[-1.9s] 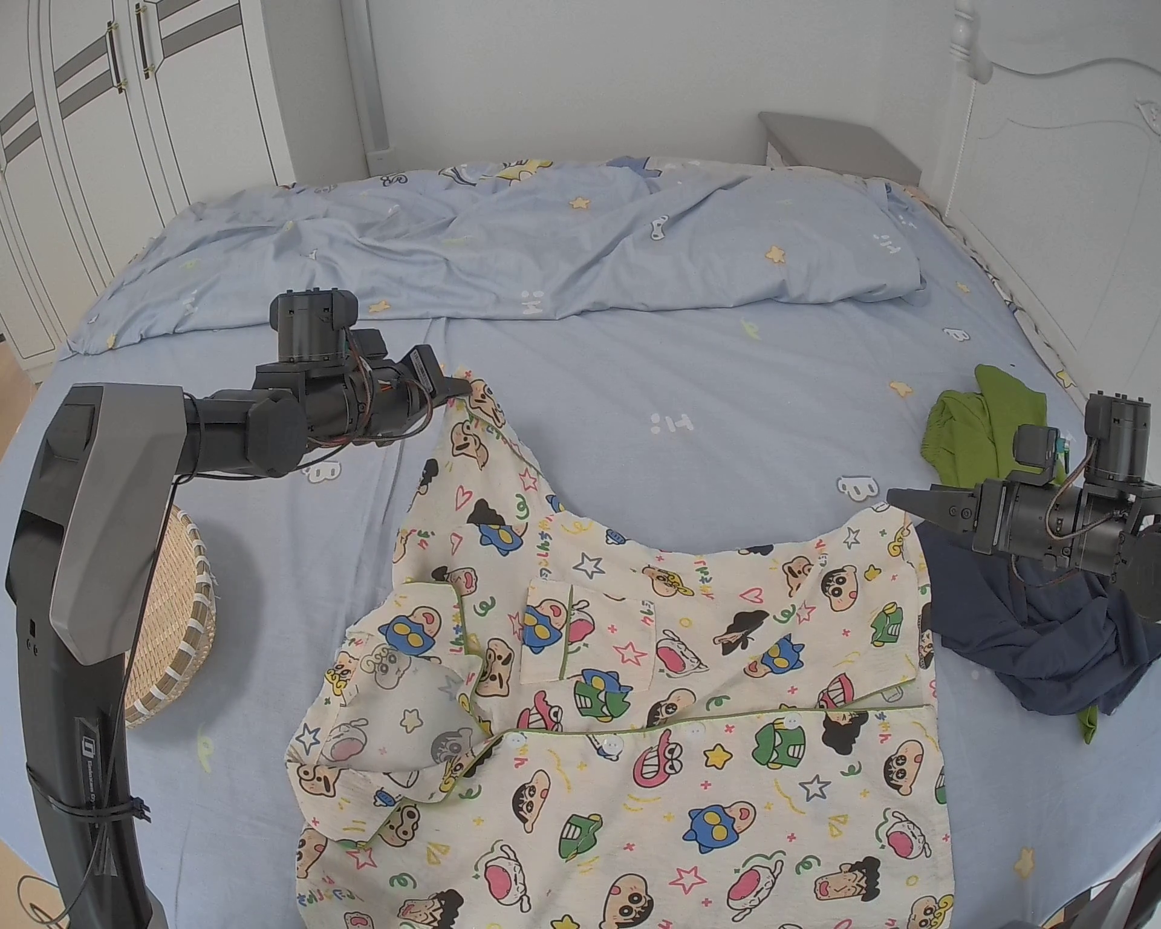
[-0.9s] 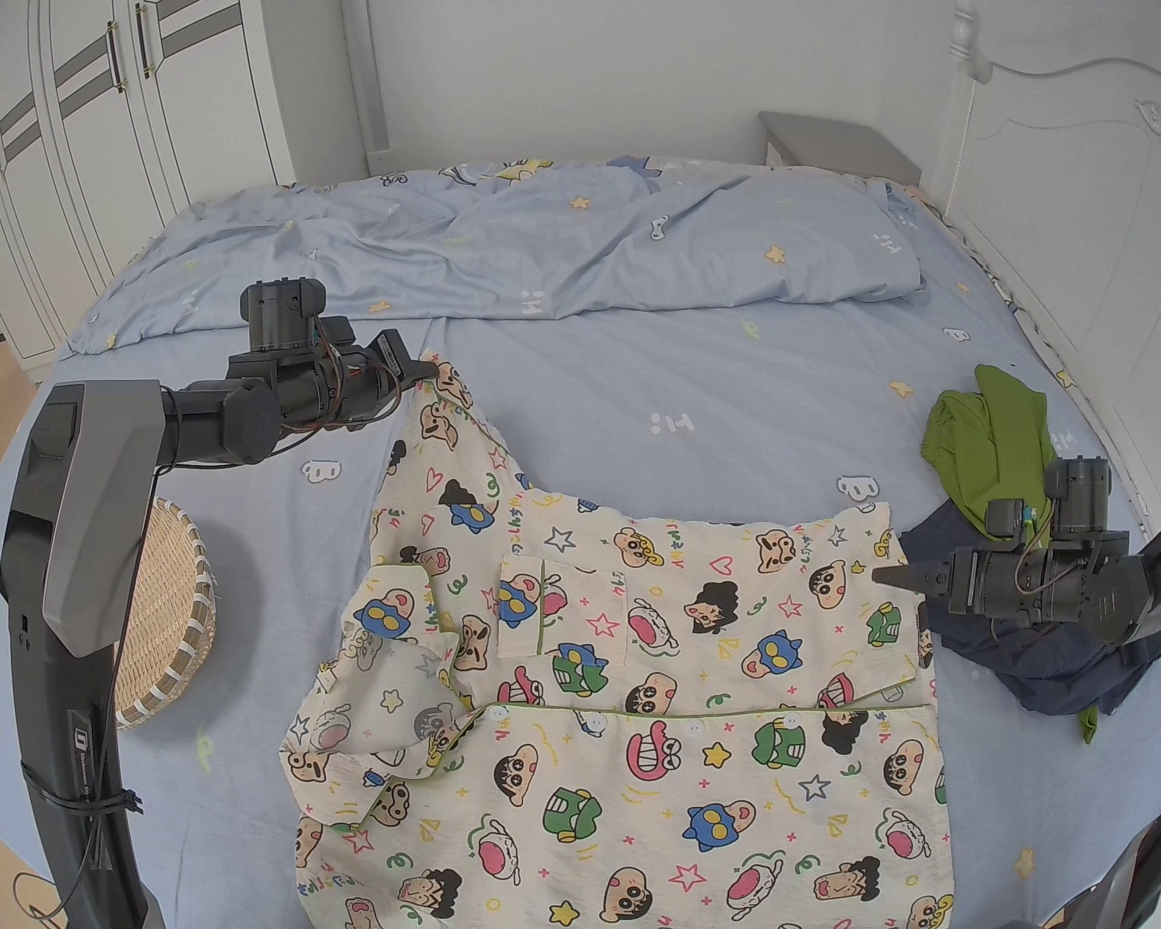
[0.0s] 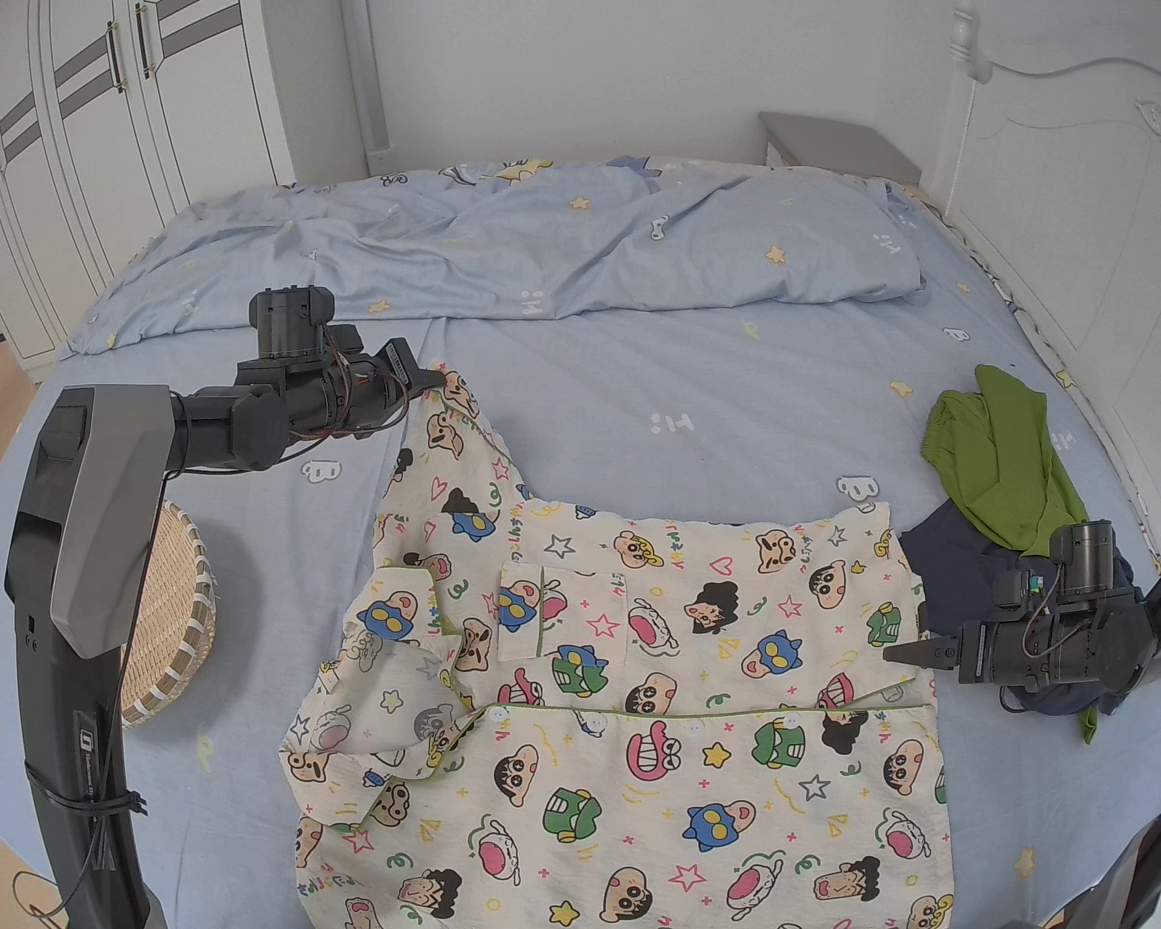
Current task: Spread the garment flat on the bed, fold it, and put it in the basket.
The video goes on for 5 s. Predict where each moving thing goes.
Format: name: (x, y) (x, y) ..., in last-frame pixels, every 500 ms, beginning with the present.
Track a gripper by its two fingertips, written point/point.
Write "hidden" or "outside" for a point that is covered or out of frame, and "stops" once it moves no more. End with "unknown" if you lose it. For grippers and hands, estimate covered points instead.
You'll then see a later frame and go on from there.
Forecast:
robot's right gripper: (880, 656)/(922, 656) (866, 655)/(908, 653) (884, 665)/(893, 665) (895, 660)/(898, 660) (895, 671)/(899, 671) (877, 683)/(923, 680) (880, 668)/(926, 664) (881, 648)/(926, 643) (865, 635)/(910, 633) (874, 653)/(920, 652) (900, 656)/(903, 656)

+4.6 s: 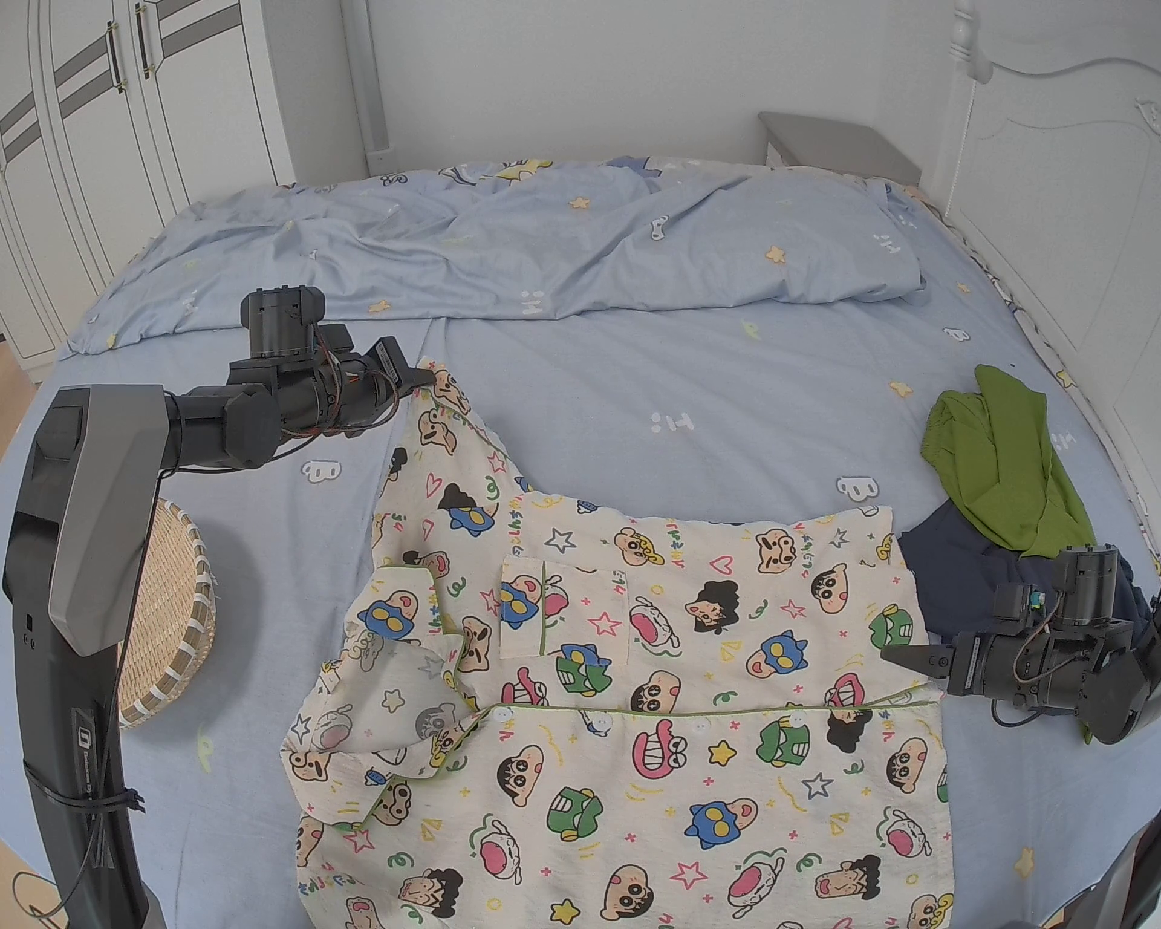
robot's left gripper: (423, 378)/(426, 375) (423, 378)/(426, 375) (423, 378)/(426, 375) (421, 378)/(424, 375) (419, 376)/(422, 373) (420, 378)/(423, 375) (421, 390)/(425, 387) (411, 394)/(415, 391) stops
robot's right gripper: (877, 654)/(918, 653) (902, 661)/(905, 661) (913, 686)/(916, 686) (919, 701)/(922, 701) (904, 685)/(950, 683) (906, 588)/(953, 586) (876, 484)/(923, 489) (863, 504)/(909, 509) (851, 515)/(893, 519) (871, 517)/(873, 517) (877, 510)/(879, 511)

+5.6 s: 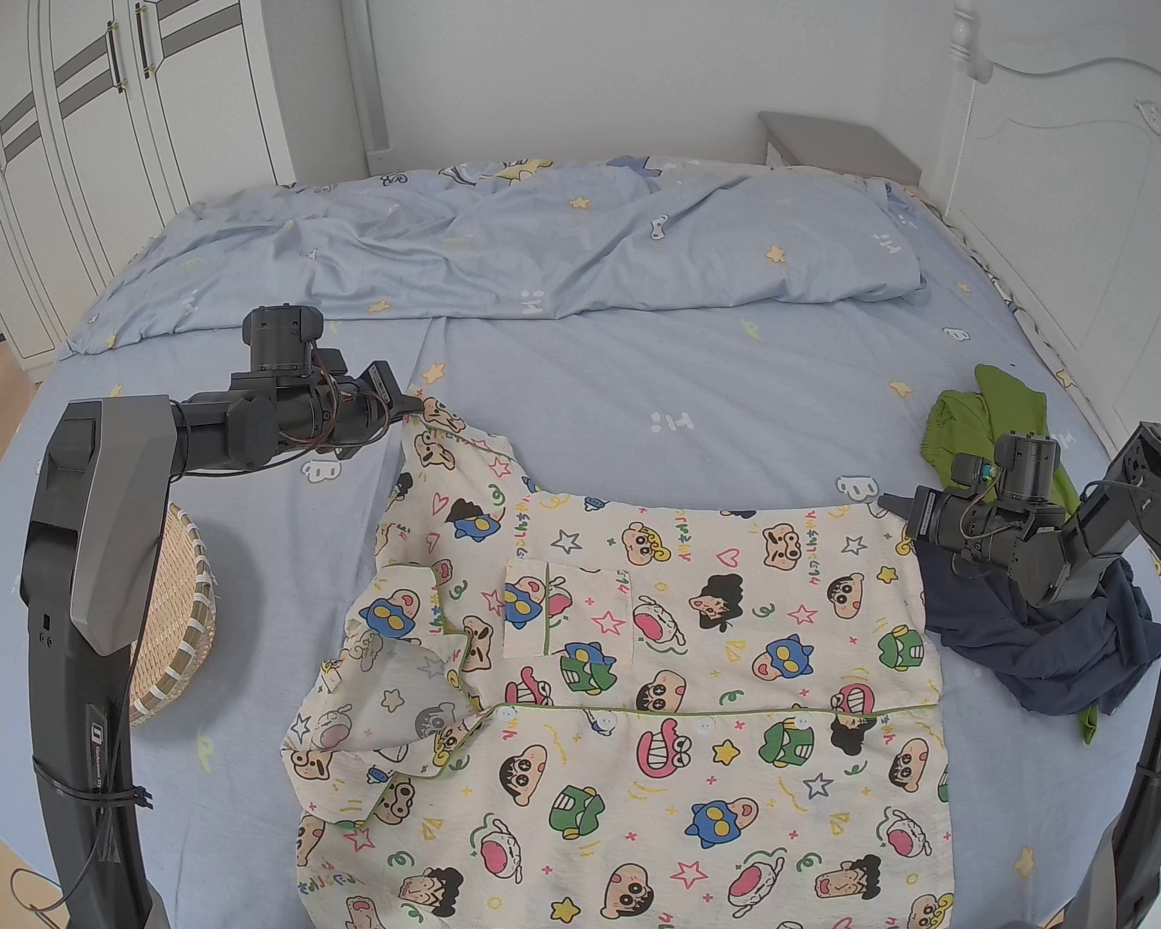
robot's left gripper: (412, 406)/(415, 403) (403, 433)/(425, 412) (367, 478)/(415, 428) (315, 463)/(369, 405) (310, 570)/(357, 516) (308, 635)/(343, 600) (319, 656)/(350, 626) (337, 652)/(363, 619) (344, 636)/(345, 634) (301, 632)/(302, 630) (295, 637)/(296, 635)
robot's right gripper: (876, 503)/(879, 504) (857, 500)/(894, 508) (870, 482)/(914, 496) (892, 468)/(936, 483) (903, 512)/(946, 527) (927, 548)/(965, 562) stops

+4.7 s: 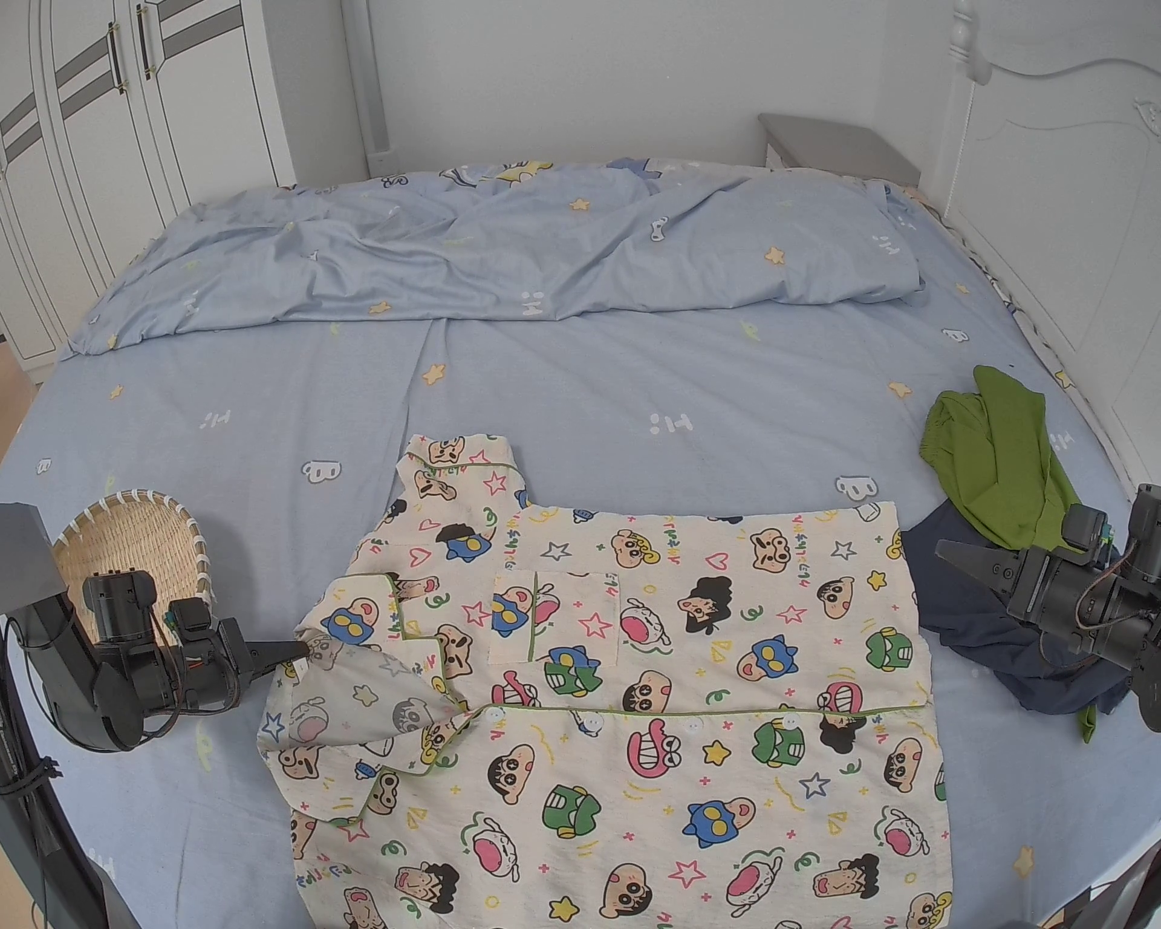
cream cartoon-print pajama shirt: (611, 726) (611, 726) (611, 726) (611, 726) (611, 726) (606, 684) (600, 632) (597, 604) (597, 592) stops
robot's left gripper: (297, 644)/(299, 642) (294, 638)/(297, 633) (273, 636)/(296, 602) (230, 616)/(252, 573) (276, 786)/(299, 759) (286, 811)/(309, 797) (288, 813)/(311, 798) (287, 816)/(313, 799) (313, 755)/(346, 744) (303, 717)/(327, 706) (324, 722)/(349, 714)
robot's right gripper: (933, 550)/(970, 563) (934, 550)/(971, 562) (935, 548)/(972, 561) (950, 567)/(986, 579) (948, 747)/(984, 754) (961, 773)/(992, 775) (960, 778)/(991, 778) (954, 789)/(985, 788) (948, 765)/(978, 760) (922, 707)/(954, 697) (916, 714)/(949, 701)

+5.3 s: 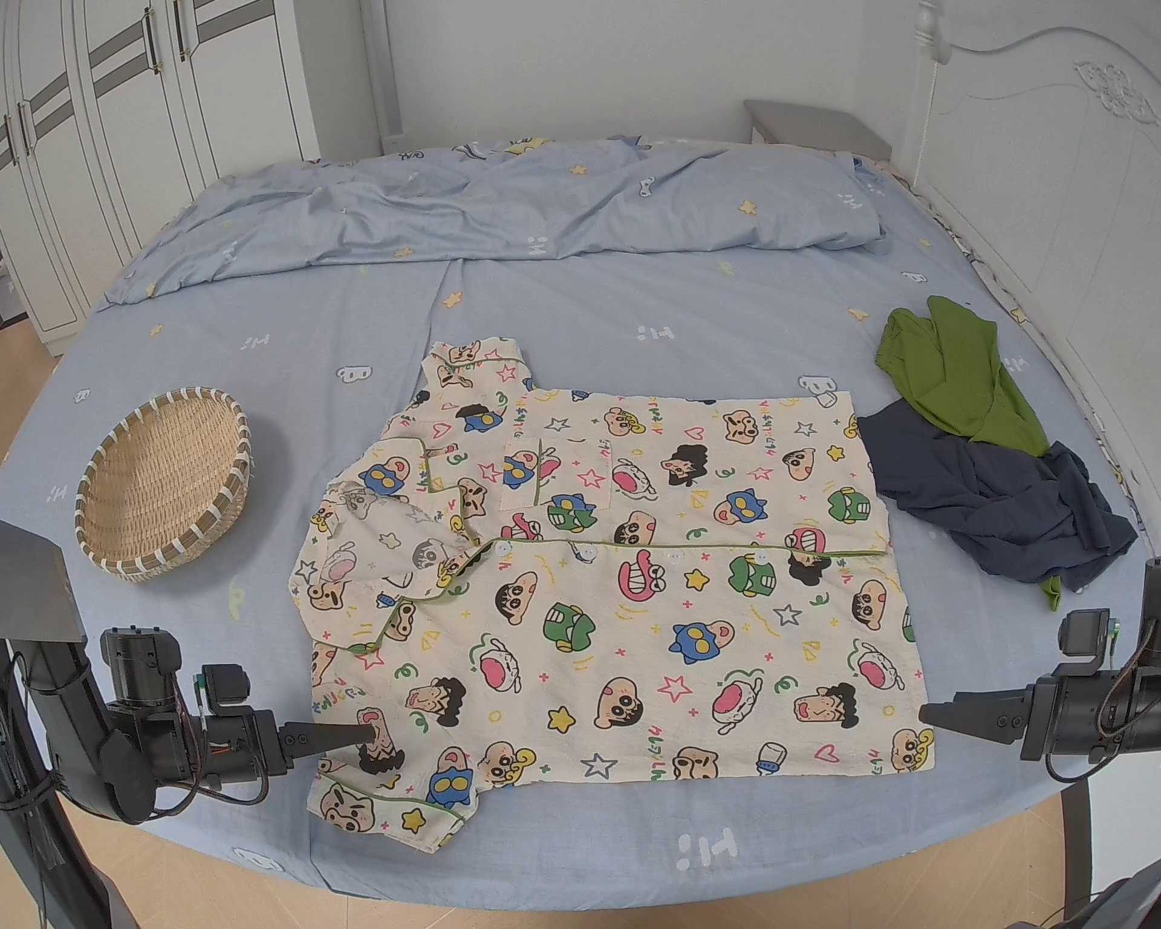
robot's left gripper: (339, 734)/(365, 728) (344, 744)/(357, 742) (332, 739)/(333, 739) stops
robot's right gripper: (916, 716)/(948, 703) (915, 719)/(947, 706) (918, 725)/(952, 716) (919, 756)/(955, 753) (905, 775)/(932, 778) (900, 766)/(922, 768) (899, 771)/(911, 773) (905, 774)/(906, 774) (912, 759)/(913, 759) (906, 776)/(910, 776) (897, 775)/(920, 775)

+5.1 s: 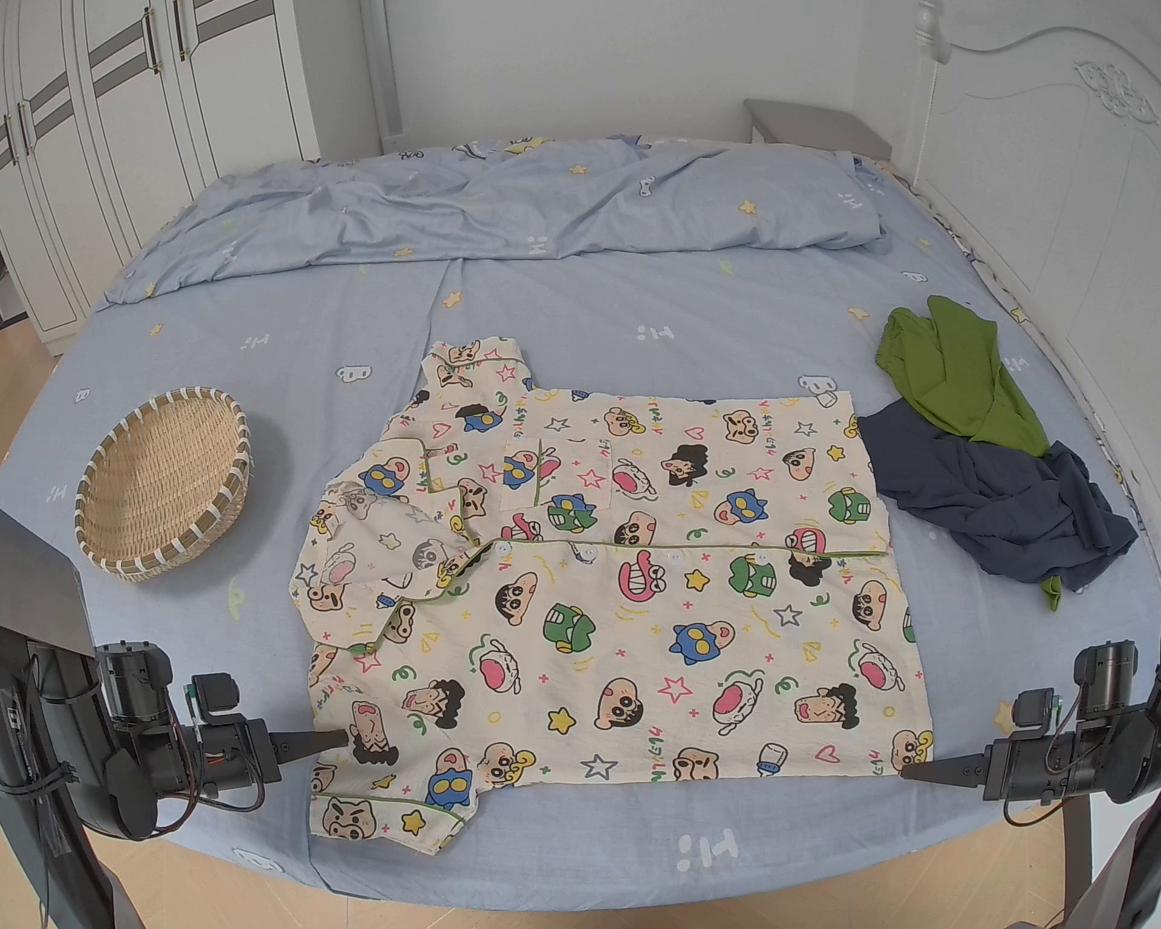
cream cartoon-print pajama shirt: (597, 584) (597, 584) (597, 584) (595, 584) (593, 583) (591, 573) (590, 548) (592, 528) (593, 518) stops
robot's left gripper: (337, 732)/(339, 732) (338, 733)/(339, 733) (336, 733)/(338, 733) (336, 733)/(338, 732) (340, 695)/(341, 694) (331, 641)/(332, 640) (334, 600)/(335, 598) (345, 525)/(346, 523) (354, 495)/(355, 493) stops
robot's right gripper: (898, 774)/(922, 774) (891, 766)/(914, 766) (901, 768)/(903, 768) (902, 761)/(904, 761) (892, 742)/(894, 742) (893, 689)/(895, 690) (887, 626)/(889, 627) (880, 569)/(882, 571) (871, 556)/(873, 557) stops

